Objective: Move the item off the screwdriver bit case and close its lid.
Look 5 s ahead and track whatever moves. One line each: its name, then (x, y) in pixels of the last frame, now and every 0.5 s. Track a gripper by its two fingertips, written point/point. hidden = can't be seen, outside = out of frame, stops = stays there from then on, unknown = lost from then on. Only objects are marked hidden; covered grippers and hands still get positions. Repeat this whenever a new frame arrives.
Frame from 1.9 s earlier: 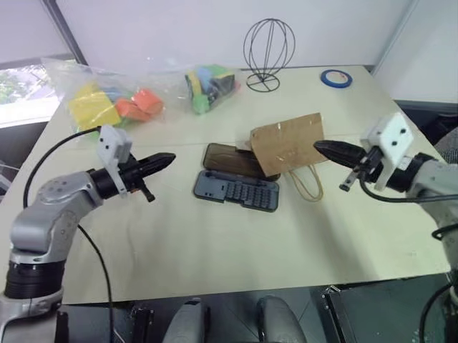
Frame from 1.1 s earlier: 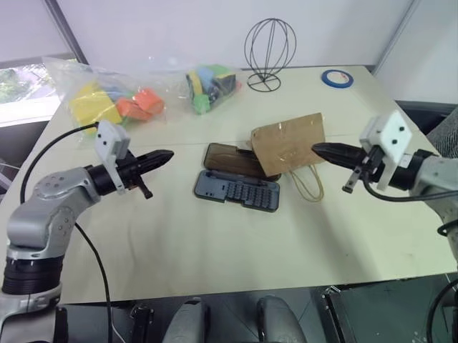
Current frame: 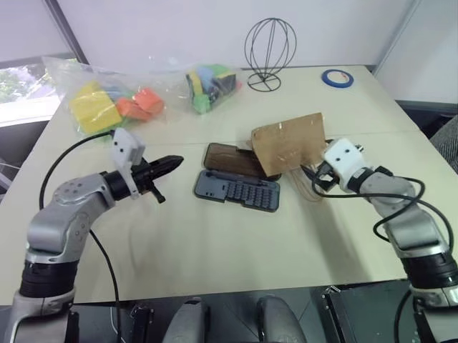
brown paper bag: (289, 146) (289, 146) (286, 144) (285, 141) (373, 108) (384, 122) (394, 137) (404, 152) stops
left gripper: (183, 157)/(183, 159) (182, 160)/(182, 162) (182, 159)/(182, 161) (180, 157)/(180, 159) (180, 158)/(180, 160) (184, 159)/(184, 161) (188, 159)/(188, 162) (192, 159)/(192, 161) stops
right gripper: (301, 166)/(325, 141) (298, 172)/(325, 150) (288, 166)/(308, 142) (294, 156)/(298, 153) (372, 126)/(376, 124) (368, 128)/(380, 123) (364, 129)/(384, 122) (333, 131)/(356, 123) (293, 146)/(314, 134) (261, 157)/(281, 143) (267, 161)/(274, 152)

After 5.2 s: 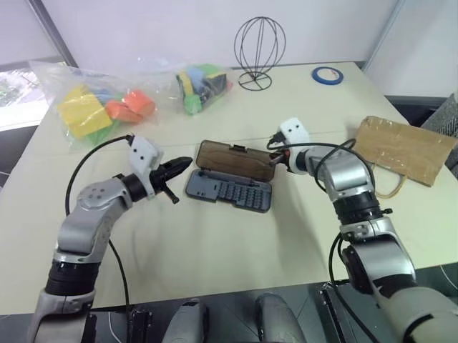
dark screwdriver bit case: (232, 177) (223, 203) (224, 206) (227, 204) (225, 209) (224, 212) (224, 212) (224, 212) (223, 211) (221, 209) (218, 206)
left gripper: (192, 158)/(192, 160) (191, 156)/(191, 158) (192, 155)/(192, 157) (192, 155)/(192, 157) (193, 155)/(193, 157) (193, 159)/(193, 161) (194, 178)/(194, 180) (200, 215)/(200, 217) (200, 226)/(200, 228) stops
right gripper: (270, 162)/(271, 155) (254, 171)/(255, 167) (256, 179)/(258, 175) (261, 184)/(263, 180) (256, 187)/(260, 174) (252, 181)/(261, 163) (253, 163)/(271, 145) (251, 156)/(270, 137) (248, 165)/(261, 147) (245, 171)/(255, 155) (242, 176)/(249, 163)

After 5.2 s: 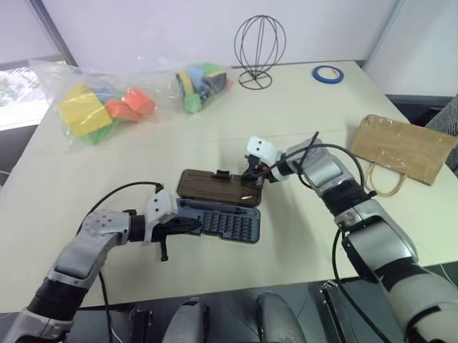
left gripper: (203, 223)/(203, 225) (203, 219)/(203, 221) (204, 213)/(204, 215) (203, 214)/(204, 218) (202, 219)/(205, 224) (202, 220)/(205, 224) (202, 220)/(205, 224) (201, 218)/(204, 222) (201, 216)/(204, 221) (201, 205)/(203, 209) (183, 164)/(184, 167)
right gripper: (241, 178)/(247, 166) (242, 174)/(244, 167) (242, 172)/(243, 167) (244, 175)/(250, 162) (246, 178)/(256, 158) (244, 179)/(254, 160) (242, 181)/(251, 162) (243, 180)/(250, 166) (244, 179)/(249, 172) (244, 180)/(246, 175) (240, 178)/(241, 173)

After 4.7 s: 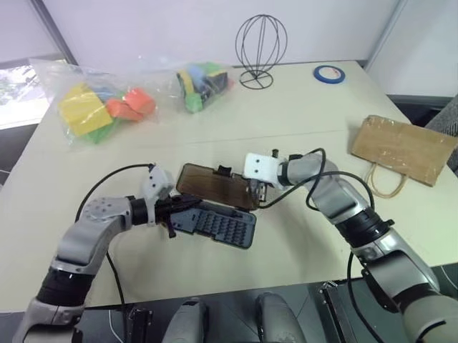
dark screwdriver bit case: (214, 204) (210, 202) (211, 202) (211, 201) (212, 201) (214, 207) (212, 218) (212, 218) (212, 218) (212, 217) (214, 213)
left gripper: (200, 197)/(202, 201) (172, 142)/(172, 144) (170, 156)/(170, 158) (182, 173)/(182, 175) (186, 171)/(186, 173) (189, 174)/(189, 177) (181, 195)/(181, 197) (206, 175)/(206, 177) (217, 182)/(217, 184) (220, 188)/(220, 191) (219, 191)/(219, 193)
right gripper: (243, 181)/(244, 176) (238, 176)/(238, 171) (236, 174)/(236, 169) (236, 174)/(236, 161) (248, 171)/(250, 147) (273, 151)/(284, 131) (264, 168)/(274, 153) (237, 192)/(239, 187) (222, 227)/(223, 225) (216, 244)/(216, 241) (219, 236)/(219, 233)

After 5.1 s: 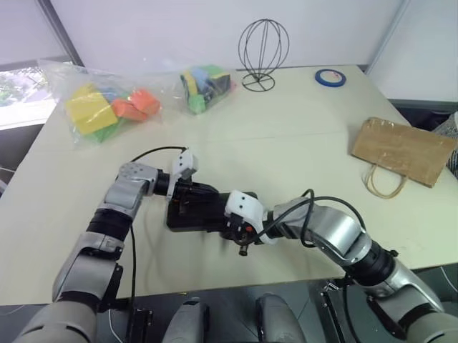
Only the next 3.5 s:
right gripper: (220, 234)/(220, 232) (230, 222)/(230, 219) (227, 231)/(227, 228) (220, 232)/(220, 229) (212, 227)/(212, 224) (215, 225)/(215, 222) (221, 223)/(221, 220) (231, 218)/(231, 215)

